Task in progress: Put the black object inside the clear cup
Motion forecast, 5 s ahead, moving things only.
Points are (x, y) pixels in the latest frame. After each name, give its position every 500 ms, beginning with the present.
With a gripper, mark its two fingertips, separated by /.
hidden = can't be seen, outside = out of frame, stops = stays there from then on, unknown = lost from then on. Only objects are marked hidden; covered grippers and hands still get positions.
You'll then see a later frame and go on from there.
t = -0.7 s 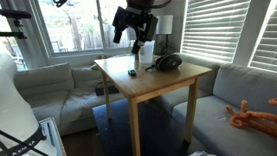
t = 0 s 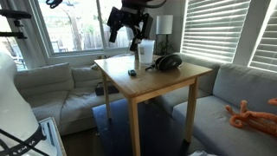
small black object: (132, 73) (132, 73) (132, 73) (132, 73) (132, 73) (132, 73) (132, 73) (132, 73) (134, 61) (136, 45) (139, 32)
gripper: (132, 51)/(113, 43) (119, 47)/(97, 44) (127, 54)/(105, 55) (129, 55)/(108, 56) (131, 59)/(113, 61) (135, 64)/(118, 66) (138, 68)/(122, 71) (136, 72)/(128, 74) (136, 71)/(131, 72) (140, 50)/(135, 51) (141, 31)/(136, 32)

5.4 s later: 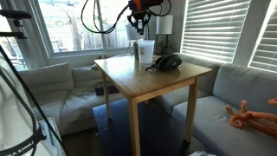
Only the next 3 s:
small black object: (141, 32) (145, 39) (145, 44) (145, 51) (144, 57) (144, 60) (145, 60)
gripper: (143, 32)/(138, 32) (147, 39)/(143, 40) (147, 45)/(143, 46) (148, 49)/(144, 50) (149, 46)/(142, 48) (150, 41)/(142, 43) (144, 36)/(131, 37)

